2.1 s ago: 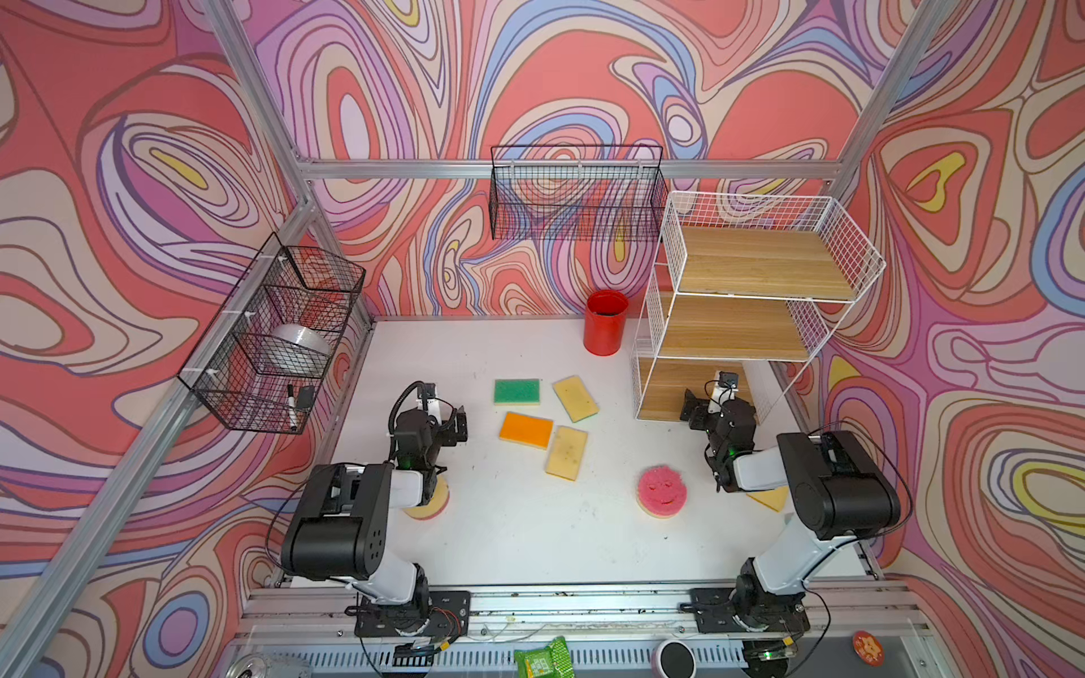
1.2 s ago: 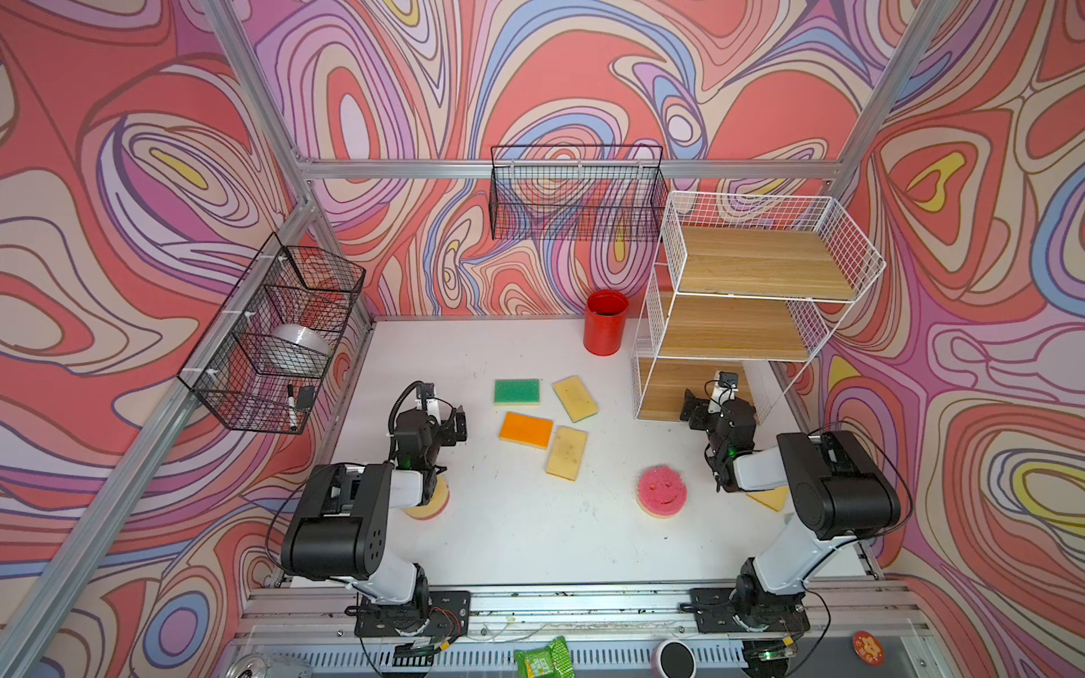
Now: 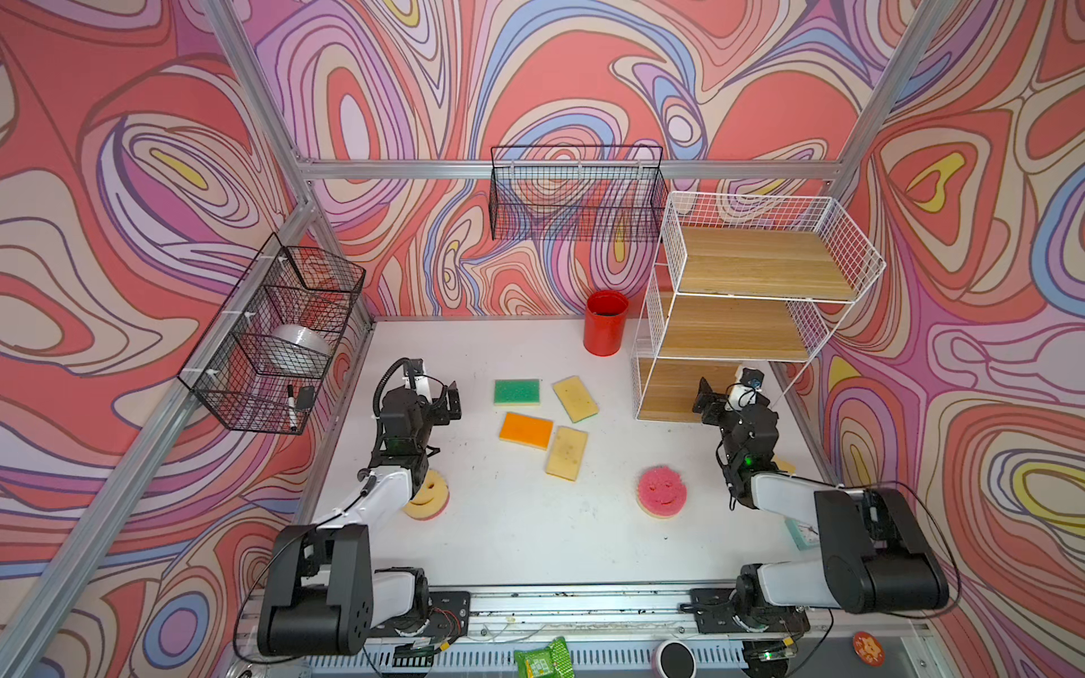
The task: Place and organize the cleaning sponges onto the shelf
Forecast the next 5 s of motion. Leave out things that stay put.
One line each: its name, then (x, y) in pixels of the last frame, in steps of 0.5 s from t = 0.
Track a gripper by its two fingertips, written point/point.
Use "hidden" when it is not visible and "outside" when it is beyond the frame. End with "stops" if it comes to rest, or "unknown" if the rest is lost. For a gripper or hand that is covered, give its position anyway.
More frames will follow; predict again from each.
white wire shelf with wooden tiers: (746, 305) (746, 305) (746, 305) (746, 305) (746, 305) (746, 305) (746, 305) (742, 306) (733, 307) (711, 308) (668, 306)
robot's left gripper: (412, 383)/(455, 383) (460, 368)/(501, 378) (525, 336)/(569, 359) (603, 292)/(650, 317) (635, 319)/(673, 340) (652, 302)/(684, 314) (672, 306)/(678, 308) (672, 306)/(674, 306) (657, 309)/(659, 309) (636, 310)/(638, 311) (590, 309)/(591, 310)
robot's right gripper: (702, 379)/(741, 386) (715, 383)/(751, 394) (735, 377)/(767, 391) (769, 330)/(804, 351) (750, 313)/(786, 332) (744, 310)/(779, 328) (739, 310)/(774, 327) (724, 305)/(759, 323) (713, 305)/(746, 321) (698, 302)/(728, 318) (678, 301)/(702, 315)

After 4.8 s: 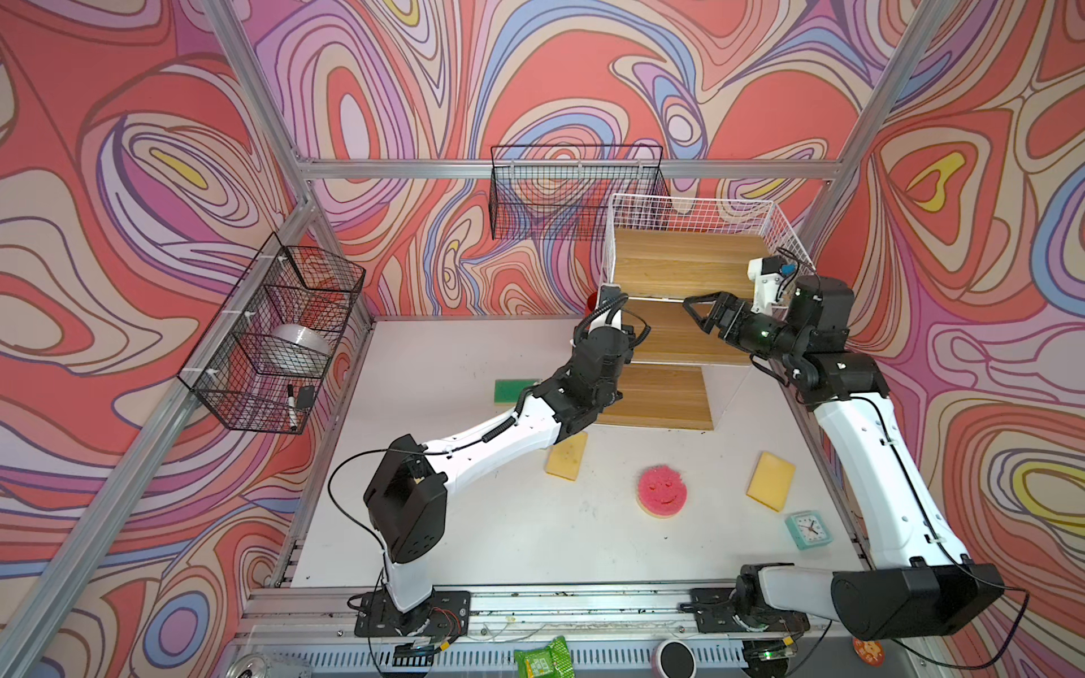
white wire shelf with wooden tiers: (687, 307) (641, 305) (623, 305) stops
green sponge: (517, 392) (505, 392) hidden hidden hidden hidden (485, 390) stops
robot's left gripper: (607, 308)/(609, 308) (564, 311)/(566, 311) (530, 310)/(539, 310) (488, 308)/(542, 313) (498, 372)/(545, 388) (527, 435)/(564, 453) (534, 452)/(572, 468) (544, 456)/(578, 470) (549, 457)/(586, 471) stops
robot's right gripper: (687, 301)/(713, 316) (653, 299)/(677, 311) (630, 298)/(657, 308) (633, 309)/(661, 317) (644, 328)/(673, 334) (649, 376)/(677, 382) (644, 404)/(673, 411) stops

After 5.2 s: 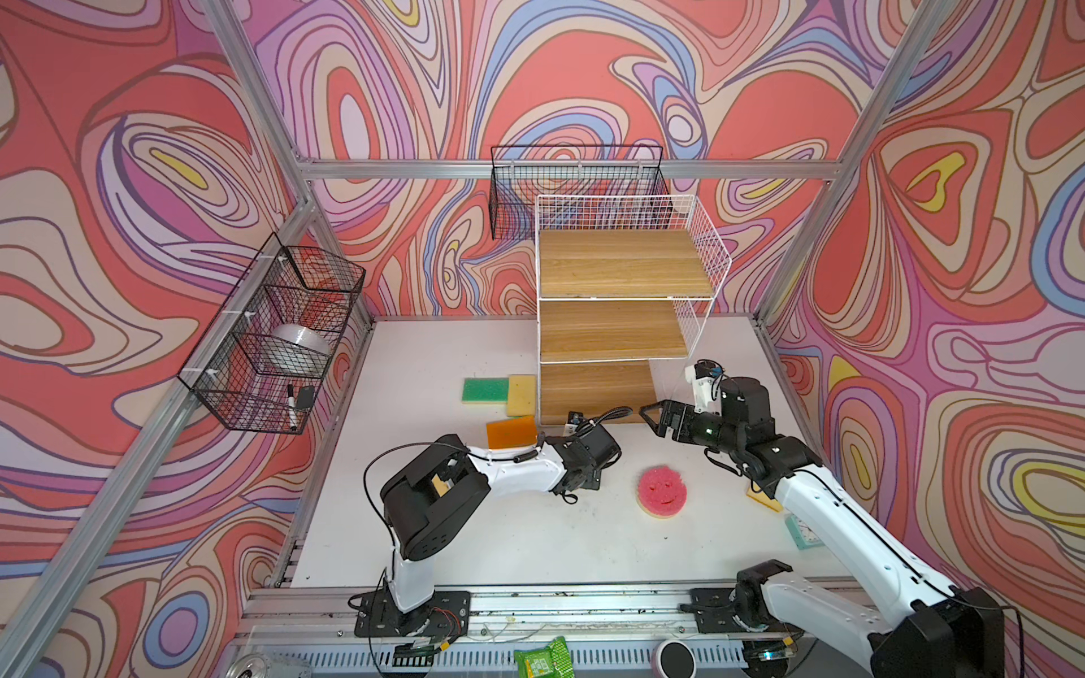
yellow and orange two-sided sponge: hidden hidden hidden (561, 442) (559, 432) (558, 421) (560, 416) (562, 411) stops
robot's left gripper: (549, 463)/(588, 469) (554, 466)/(582, 471) (549, 467)/(577, 469) (555, 461)/(575, 461) (553, 451)/(565, 449) (554, 442)/(559, 437) (556, 436)/(559, 433) stops
robot's right gripper: (641, 410)/(670, 416) (640, 411)/(669, 416) (639, 414)/(664, 418) (618, 422)/(636, 422) (597, 423)/(610, 421) (583, 422)/(589, 418) (574, 424)/(579, 422) (566, 417)/(567, 414) (562, 411)/(563, 409) stops

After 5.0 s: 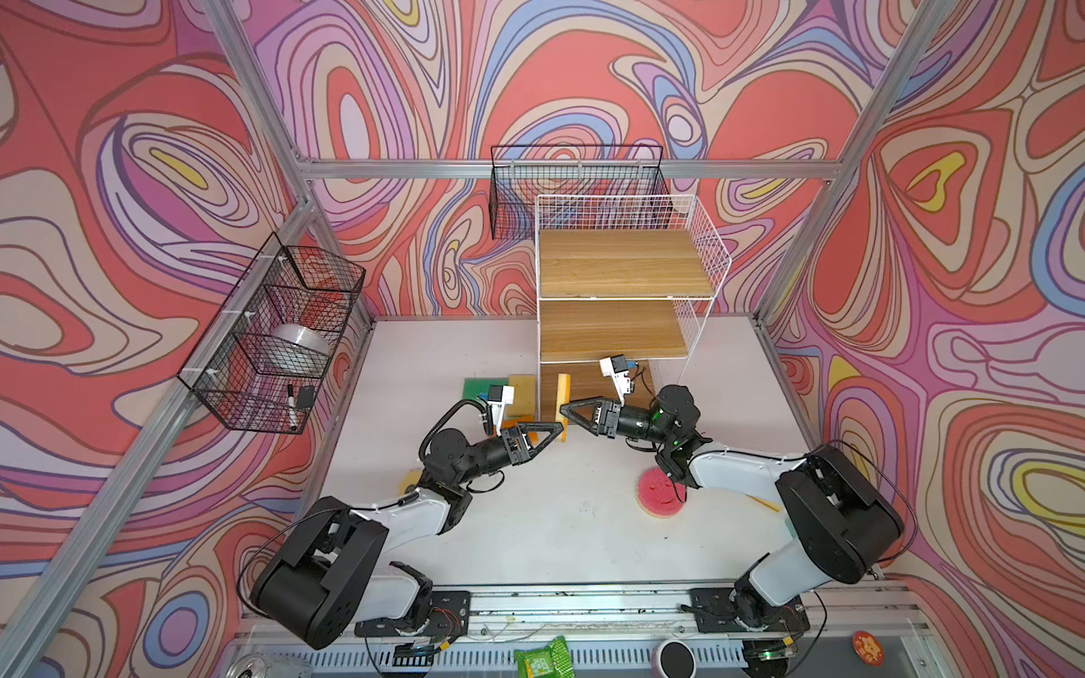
yellow and orange two-sided sponge: (563, 407) (579, 420) (587, 444) (578, 435) (570, 425) stops
robot's left gripper: (557, 432)/(561, 429) (517, 439)/(541, 438) (490, 458)/(522, 451) (485, 460)/(519, 453) (485, 459)/(519, 453) (484, 459)/(518, 453) (481, 460)/(515, 454) stops
robot's right gripper: (561, 408)/(563, 406) (571, 427)/(585, 424) (573, 446)/(596, 444) (565, 427)/(591, 425) (556, 422)/(584, 419) (553, 418)/(588, 414) (549, 434)/(585, 432) (556, 450)/(591, 450) (553, 446)/(586, 447) stops

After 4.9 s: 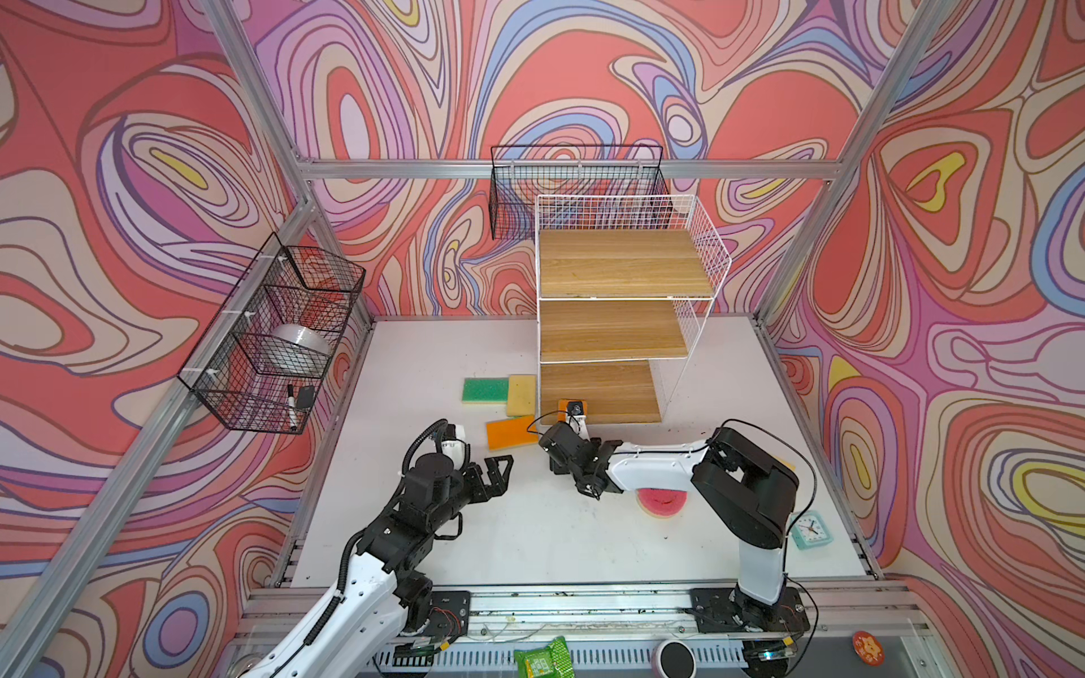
yellow and orange two-sided sponge: (570, 422) (566, 415) (561, 408) (557, 403) stops
robot's left gripper: (477, 465)/(511, 459) (476, 469)/(510, 463) (474, 474)/(508, 467) (470, 472)/(505, 464) (470, 471)/(505, 462) (470, 470)/(505, 461) (476, 457)/(512, 448) (483, 421)/(498, 416) (493, 410)/(494, 410) (495, 416)/(496, 416) (499, 420)/(499, 420)
robot's right gripper: (556, 447)/(583, 446) (553, 441)/(580, 438) (555, 427)/(581, 425) (549, 425)/(575, 421) (543, 422)/(570, 418) (541, 422)/(572, 418) (549, 419)/(584, 414) (575, 440)/(608, 430) (586, 445)/(619, 433) stops

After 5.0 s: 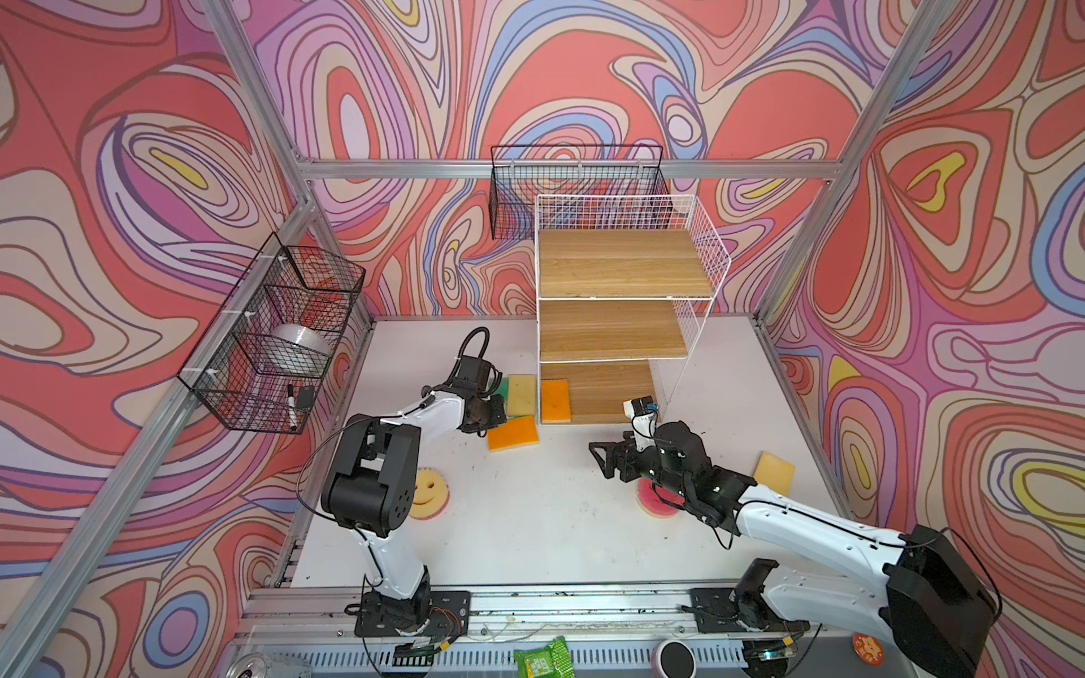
orange sponge: (512, 432) (520, 441) (520, 441) (522, 442) (536, 447) (537, 447) (536, 447) (533, 447) (530, 446) (545, 450) (575, 435)
robot's left gripper: (498, 419)/(499, 419) (510, 445)/(510, 445) (508, 430)/(509, 430) (501, 440)/(502, 440) (520, 454)/(521, 454) (501, 453)/(528, 448) (461, 455)/(500, 441) (455, 471)/(494, 455) stops
robot's right gripper: (590, 446)/(622, 436) (593, 448)/(625, 439) (593, 451)/(626, 444) (596, 451)/(629, 445) (591, 443)/(625, 438) (562, 448)/(599, 444) (519, 456)/(558, 452) (520, 463)/(559, 458) (525, 465)/(555, 461) (538, 470)/(565, 465) (568, 461)/(598, 458)

